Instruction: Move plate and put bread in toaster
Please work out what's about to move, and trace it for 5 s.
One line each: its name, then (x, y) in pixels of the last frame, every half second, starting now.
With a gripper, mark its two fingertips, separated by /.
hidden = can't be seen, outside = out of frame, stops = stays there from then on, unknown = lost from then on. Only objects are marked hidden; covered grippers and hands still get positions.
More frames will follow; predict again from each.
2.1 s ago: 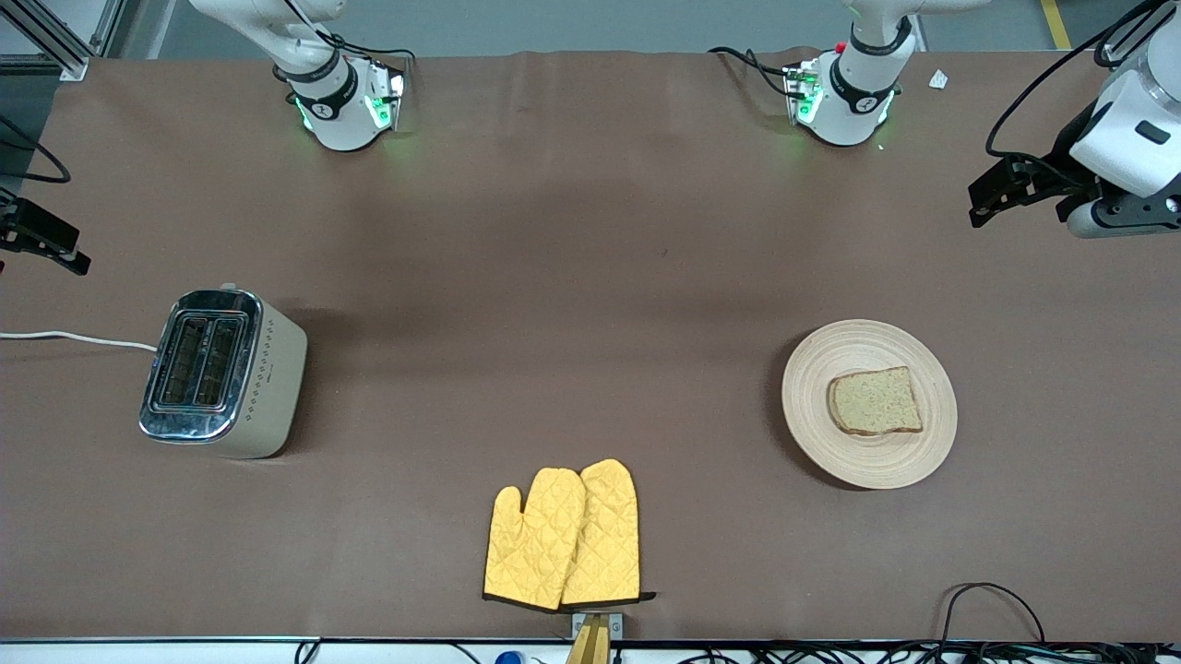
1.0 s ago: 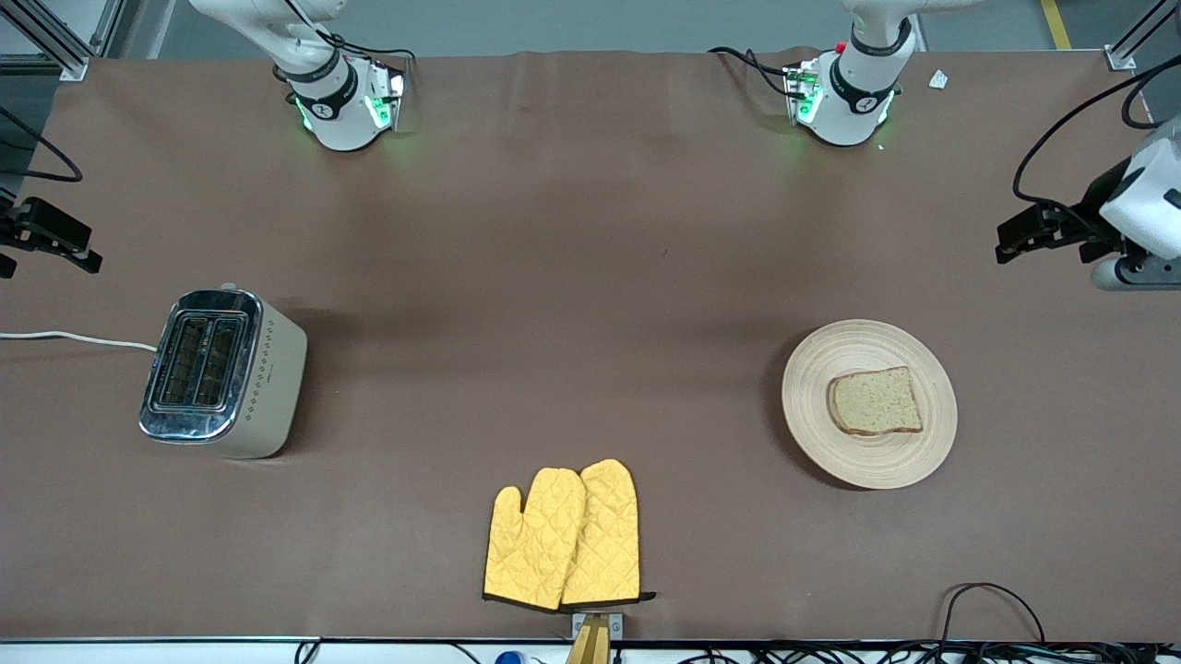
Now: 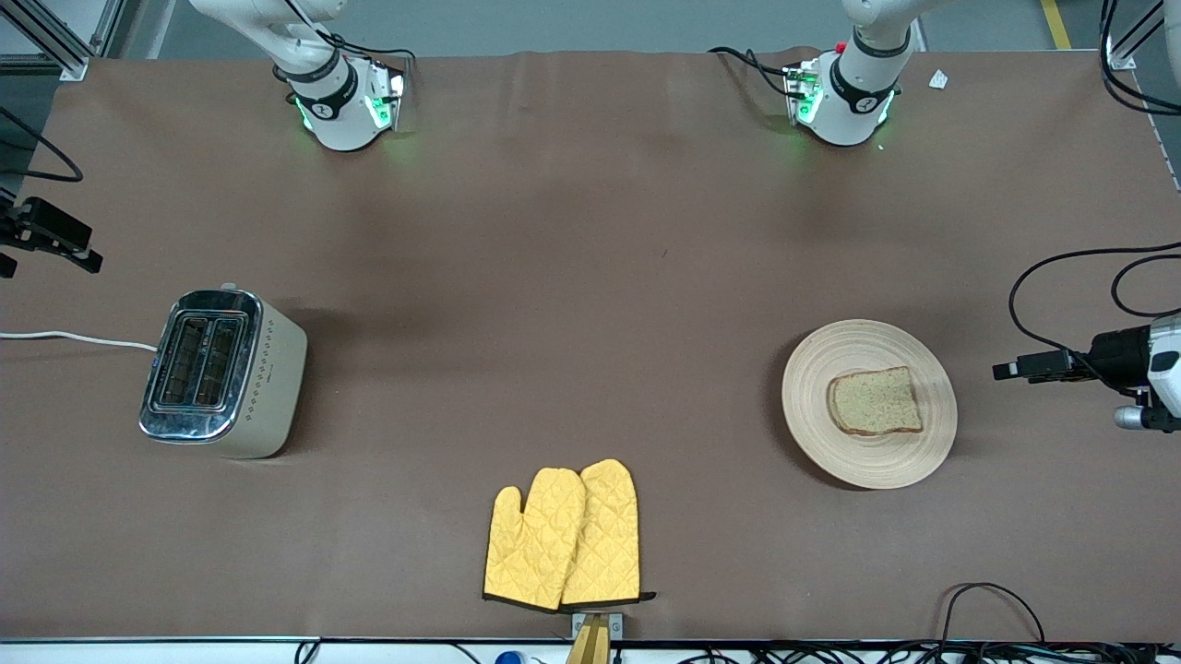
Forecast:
round wooden plate: (869, 404) (869, 404) (869, 404) (869, 404) (868, 403) (832, 397) (776, 390) (718, 381) (652, 367) (586, 353) (557, 347)
slice of bread: (877, 400) (877, 400) (877, 400) (877, 400) (875, 400) (840, 397) (786, 392) (729, 385) (663, 370) (597, 355) (568, 349)
robot's left gripper: (996, 371)/(1028, 374) (974, 392)/(991, 395) (954, 396)/(963, 401) (940, 400)/(946, 406) (938, 403)/(941, 406) (941, 404)/(942, 406) (895, 411)/(895, 413) (785, 404)/(786, 407) (671, 384)/(672, 386) (629, 365)/(631, 366) (625, 363)/(627, 365)

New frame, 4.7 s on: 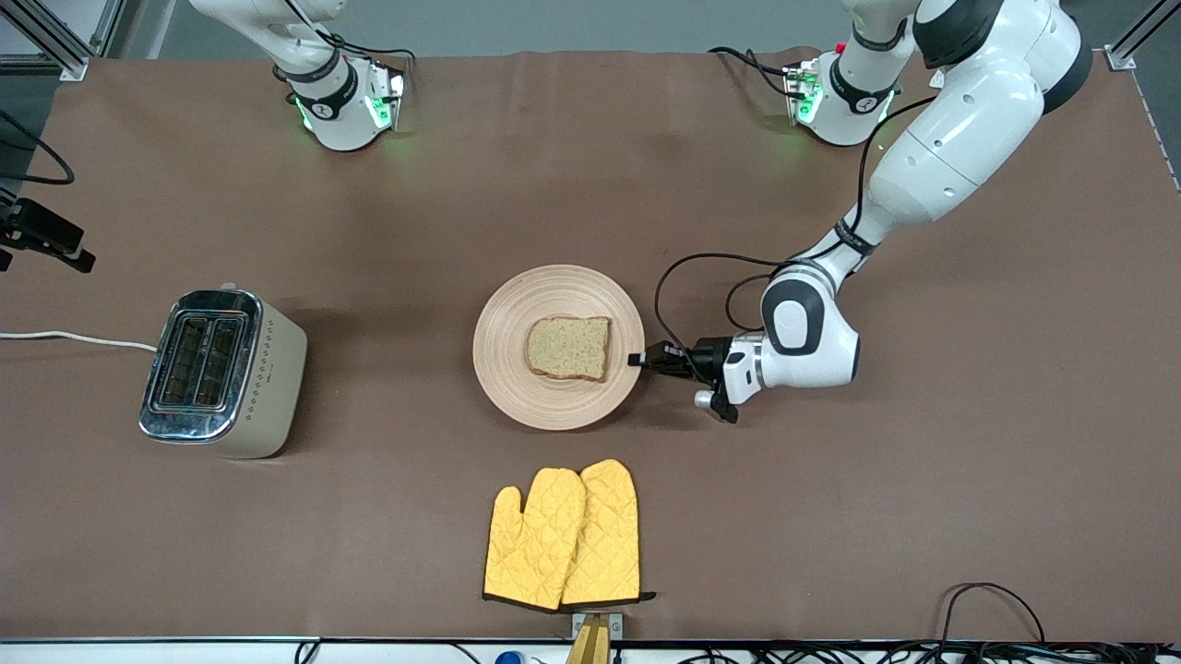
slice of bread: (568, 349) (568, 350) (568, 351) (568, 352) (568, 352) (568, 352) (568, 352) (568, 352) (552, 356) (457, 358) (324, 363)
robot's left gripper: (625, 361)/(627, 363) (624, 363)/(626, 365) (628, 379)/(645, 388) (712, 426)/(737, 436) (817, 441)/(849, 449) (900, 401)/(952, 409) (955, 323)/(1025, 332) (984, 276)/(1064, 282) (1001, 262)/(1086, 264) (976, 217)/(1059, 220) (966, 202)/(1044, 204)
robot's right gripper: (10, 264)/(88, 266) (14, 261)/(92, 263) (97, 254)/(164, 249) (298, 308)/(356, 310) (460, 344)/(510, 349) (495, 344)/(534, 350) (510, 346)/(539, 351) (527, 348)/(535, 350) (521, 345)/(522, 345) (440, 339)/(441, 339) (261, 336)/(263, 336)

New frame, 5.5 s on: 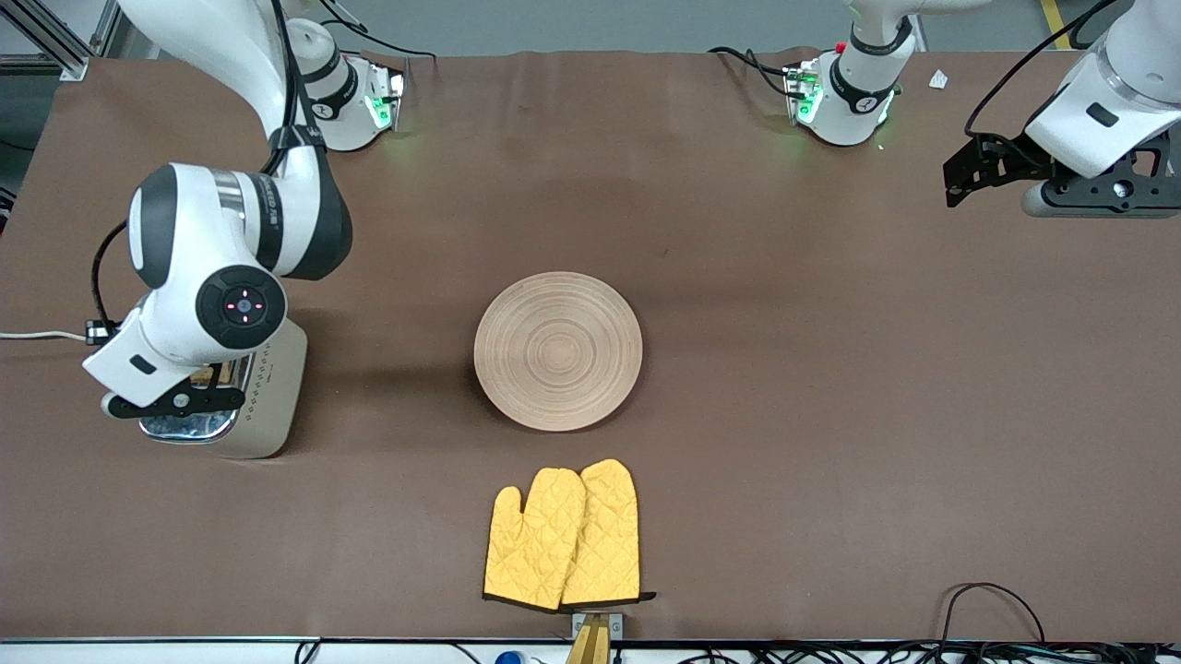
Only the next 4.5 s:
robot's left gripper: (951, 199)/(1031, 201) (978, 213)/(1058, 211) stops
robot's right gripper: (136, 337)/(138, 337) (128, 348)/(129, 348) (165, 349)/(166, 349) (185, 356)/(203, 359) (96, 328)/(160, 342) (61, 259)/(125, 268) (39, 226)/(107, 233) (24, 224)/(95, 231) (30, 225)/(104, 231) (35, 225)/(109, 231)

